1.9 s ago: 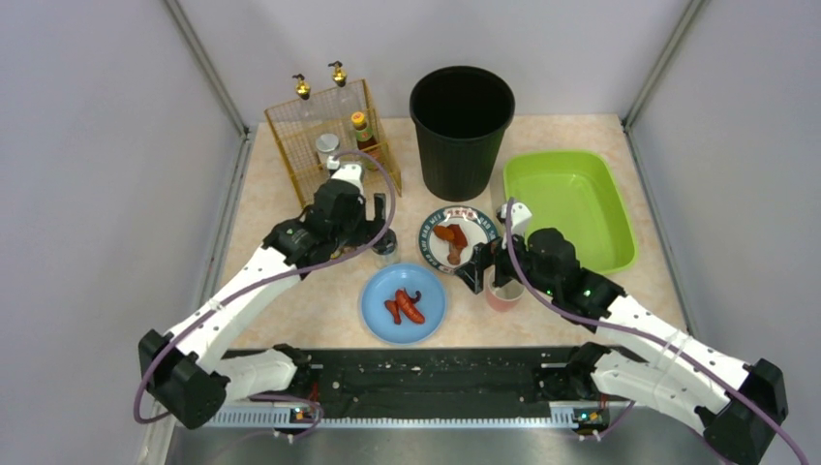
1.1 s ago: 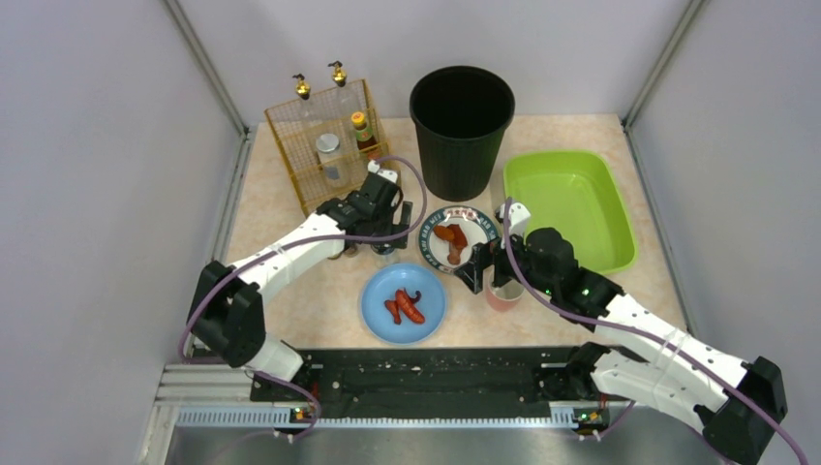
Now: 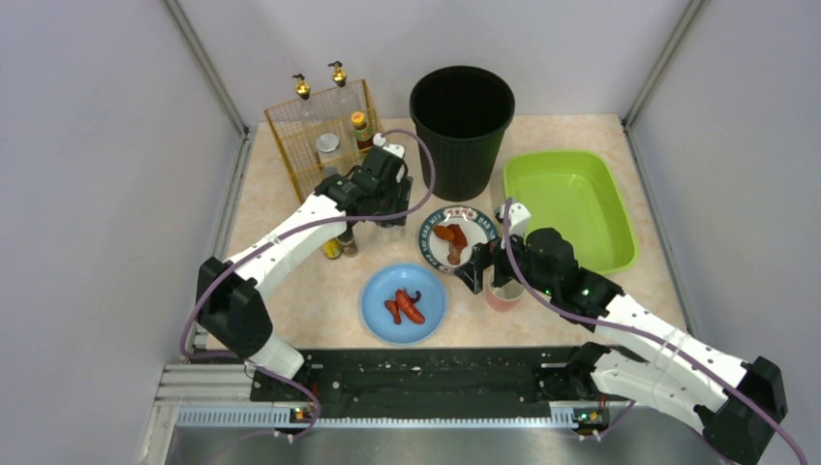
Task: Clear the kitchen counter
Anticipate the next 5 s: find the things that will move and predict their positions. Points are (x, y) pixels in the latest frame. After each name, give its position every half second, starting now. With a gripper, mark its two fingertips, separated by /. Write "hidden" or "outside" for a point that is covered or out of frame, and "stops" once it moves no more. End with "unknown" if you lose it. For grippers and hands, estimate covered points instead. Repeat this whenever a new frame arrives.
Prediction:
glass jar with black lid: (391, 215) hidden hidden hidden (305, 155) (309, 161) (314, 168) (319, 173) (316, 178) (318, 175) hidden
robot's left gripper: (375, 211)/(401, 215) (336, 154)/(366, 154) (283, 144)/(313, 139) (283, 143)/(311, 138) (285, 146)/(311, 140) (290, 148)/(315, 141) (302, 157)/(326, 150) (303, 160)/(327, 152) (295, 164)/(323, 156) (288, 153)/(324, 143) (299, 185)/(338, 177)

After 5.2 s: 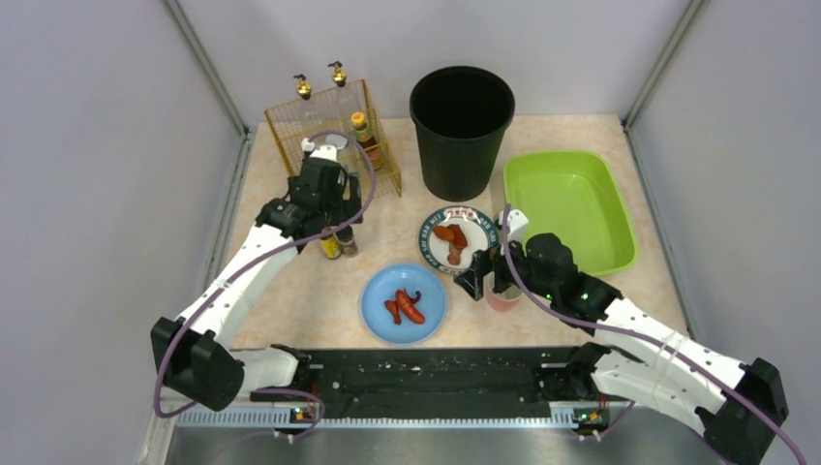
small yellow bottle: (328, 240) (328, 240) (328, 240) (328, 241) (326, 228) (331, 186) (345, 159) (358, 159) (362, 165) (365, 172) (367, 172)
robot's left gripper: (314, 212)/(353, 209) (303, 220)/(340, 215) (309, 231)/(335, 226) (316, 229)/(328, 227) (309, 224)/(322, 221) (306, 177)/(320, 174) (328, 145)/(341, 143) (345, 140)/(357, 139) (353, 151)/(365, 150) (355, 158)/(367, 157) (355, 158)/(371, 157)

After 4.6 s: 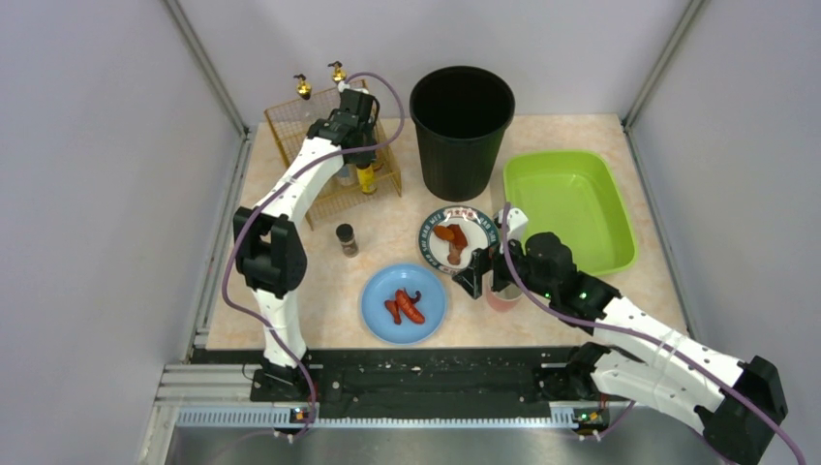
small spice shaker with black cap: (346, 240) (346, 240) (346, 240) (346, 240) (346, 240) (346, 240) (346, 241) (342, 205) (341, 171) stops
robot's left gripper: (355, 158)/(367, 157) (353, 157)/(375, 156) (340, 153)/(373, 151) (330, 193)/(369, 190) (322, 222)/(360, 218) (325, 235)/(357, 230) (335, 235)/(351, 233) (327, 203)/(344, 200) (323, 164)/(341, 161) (326, 166)/(343, 163) (328, 176)/(344, 174)

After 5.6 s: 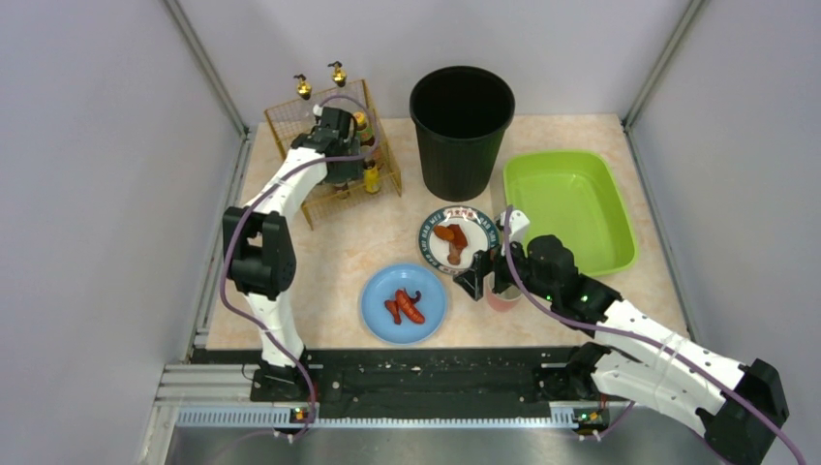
large red sausage: (409, 307) (409, 307) (409, 307) (409, 307) (409, 307) (409, 307) (409, 307) (409, 307) (406, 308) (395, 313) (384, 315)
small red meat piece: (393, 311) (393, 311) (393, 311) (393, 311) (393, 311) (393, 311) (393, 311) (392, 311) (390, 313) (382, 318) (373, 318)
dark curved food piece: (413, 297) (413, 297) (413, 297) (413, 297) (413, 297) (413, 297) (413, 297) (412, 297) (408, 297) (402, 295) (401, 285)
robot's left gripper: (321, 182)/(353, 178) (316, 171)/(353, 165) (312, 192)/(349, 183) (301, 215)/(338, 206) (298, 235)/(335, 228) (292, 239)/(330, 233) (292, 239)/(330, 233) (288, 241)/(326, 234) (287, 241)/(325, 234) (285, 241)/(323, 234) (278, 242)/(317, 233)
robot's right gripper: (454, 276)/(482, 259) (455, 275)/(483, 258) (460, 248)/(493, 235) (473, 216)/(513, 209) (460, 254)/(493, 241) (441, 289)/(464, 279) (442, 299)/(460, 294) (439, 302)/(456, 298) (438, 299)/(446, 298) (434, 293)/(435, 293) (430, 277)/(430, 277)

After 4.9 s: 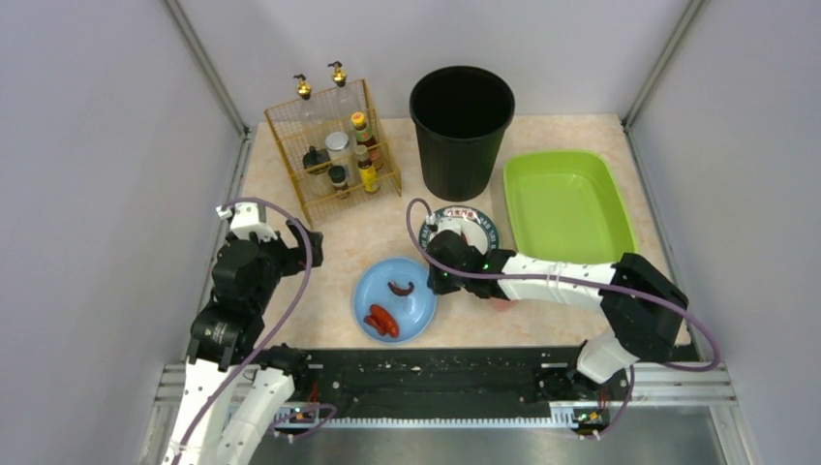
blue plate: (395, 299) (390, 273) (388, 198) (401, 132) (429, 118) (456, 104) (476, 93) (477, 78) (479, 64) (507, 40) (601, 60)
large red sausage: (385, 320) (380, 293) (373, 219) (387, 157) (415, 143) (443, 129) (466, 122) hidden hidden hidden hidden
small red meat piece: (375, 324) (368, 297) (361, 222) (376, 159) (404, 146) (433, 132) (455, 126) hidden hidden hidden hidden
dark curved food piece: (402, 290) (396, 264) (394, 198) (410, 167) (436, 152) (462, 137) (482, 130) hidden hidden hidden hidden
robot's right gripper: (430, 282)/(431, 282) (427, 257)/(427, 257) (429, 189)/(429, 189) (443, 122)/(443, 123) (481, 77)/(481, 77) (510, 69)/(510, 69) (513, 94)/(513, 94) (506, 73)/(507, 73) (515, 64)/(515, 64) (539, 49)/(540, 49) (646, 76)/(647, 76)

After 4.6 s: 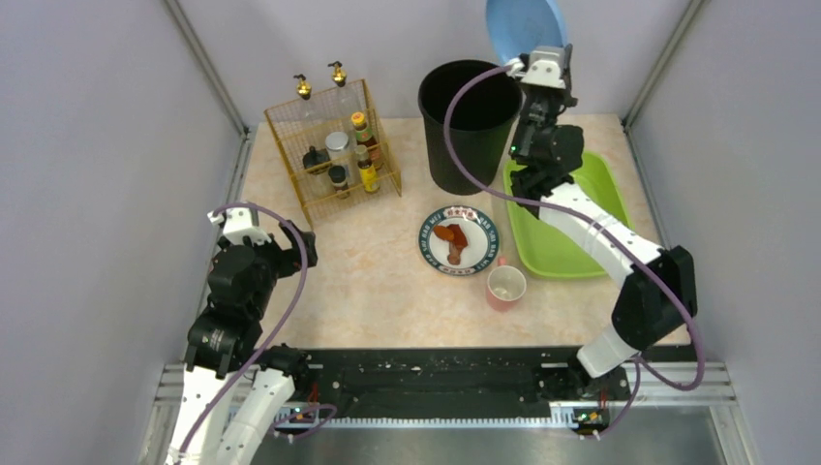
blue plate: (526, 27) (611, 80) (576, 175) (567, 184) stops
robot's right gripper: (567, 44)/(568, 44) (650, 106)/(651, 106) (610, 197)/(610, 197) (587, 217)/(587, 217) (585, 211)/(586, 211) (582, 198)/(595, 219) (579, 170)/(602, 189) (519, 224)/(543, 229) (512, 259)/(532, 260) (512, 276)/(526, 276) (518, 277)/(519, 277)

